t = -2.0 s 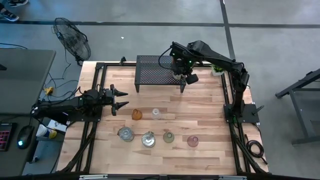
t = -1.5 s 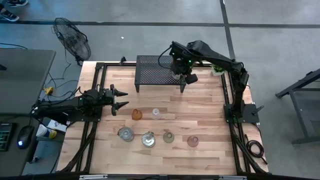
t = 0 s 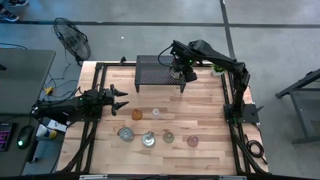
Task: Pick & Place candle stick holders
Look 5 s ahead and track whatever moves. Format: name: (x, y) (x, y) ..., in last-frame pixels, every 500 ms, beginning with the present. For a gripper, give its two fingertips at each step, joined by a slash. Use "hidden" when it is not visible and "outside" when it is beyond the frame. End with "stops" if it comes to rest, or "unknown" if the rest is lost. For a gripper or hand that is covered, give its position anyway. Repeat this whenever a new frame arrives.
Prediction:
robot's right gripper: (183, 72)/(182, 68) (185, 72)/(184, 67) (187, 75)/(186, 70) (184, 82)/(183, 78) (191, 93)/(191, 88) (202, 106)/(203, 101) (205, 125)/(207, 119) (208, 133)/(208, 127) (207, 139)/(206, 133) (205, 142)/(202, 134) (199, 144)/(196, 136)

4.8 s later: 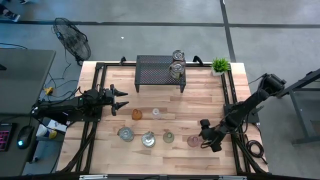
pink glass candle holder: (193, 141) (192, 143) (192, 143) (192, 143) (192, 143) (191, 141) (189, 138) (185, 130) (182, 122) (180, 116) (179, 112)
robot's right gripper: (202, 144)/(198, 137) (195, 147)/(192, 139) (191, 149)/(188, 141) (193, 147)/(190, 139) (193, 147)/(191, 140) (193, 146)/(191, 142) (188, 140)/(187, 136) (182, 130)/(182, 126) (180, 122)/(180, 119) (178, 116)/(178, 112) (178, 113)/(178, 109)

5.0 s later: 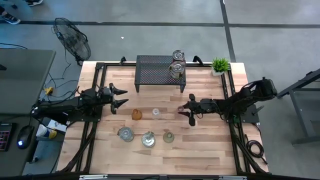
pink glass candle holder: (179, 112) (178, 112) (178, 114) (175, 112) (172, 112) (170, 110) stops
robot's left gripper: (128, 92)/(129, 100) (136, 91)/(136, 100) (160, 92)/(158, 101) (172, 101)/(167, 108) (173, 106)/(168, 112) (171, 108)/(165, 114) (172, 110)/(166, 115) (172, 108)/(166, 113) (172, 106)/(166, 111) (171, 109)/(165, 114) (170, 109)/(167, 113)
robot's right gripper: (178, 113)/(178, 109) (176, 113)/(176, 109) (176, 115)/(176, 112) (174, 114)/(174, 111) (171, 114)/(170, 110) (170, 113)/(169, 109) stops

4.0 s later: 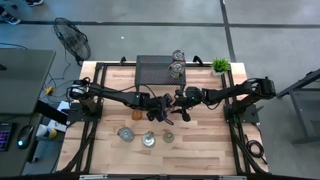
pink glass candle holder: (170, 109) (170, 109) (170, 109) (170, 109) (170, 109) (170, 109) (169, 110) (167, 99) (161, 86) (151, 70) (142, 57)
robot's left gripper: (172, 106)/(166, 111) (171, 109)/(165, 114) (170, 109)/(167, 113) (172, 110)/(169, 113) (172, 111)/(170, 112) (171, 111)/(171, 112) (169, 110)/(168, 111) (166, 102)/(165, 103) (156, 75)/(156, 76) (143, 56)/(143, 56) (142, 53)/(142, 54)
robot's right gripper: (170, 112)/(169, 108) (170, 111)/(169, 108) (170, 111)/(169, 108) (170, 112)/(169, 108) (170, 112)/(169, 108) (170, 112)/(169, 108) (172, 113)/(171, 106) (179, 109)/(178, 102) stops

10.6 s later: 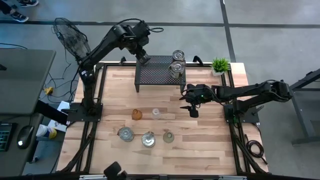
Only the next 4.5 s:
amber glass candle holder: (137, 114) (137, 114) (137, 114) (137, 114) (137, 114) (137, 114) (137, 114) (137, 114) (138, 109) (138, 107)
robot's left gripper: (139, 51)/(142, 54) (143, 60)/(146, 64) (135, 77)/(138, 82) (125, 99)/(128, 102) (131, 107)/(135, 109) (132, 108)/(136, 110) (132, 108)/(135, 110) (134, 109)/(135, 110) (138, 107)/(138, 107) (138, 107)/(138, 107)

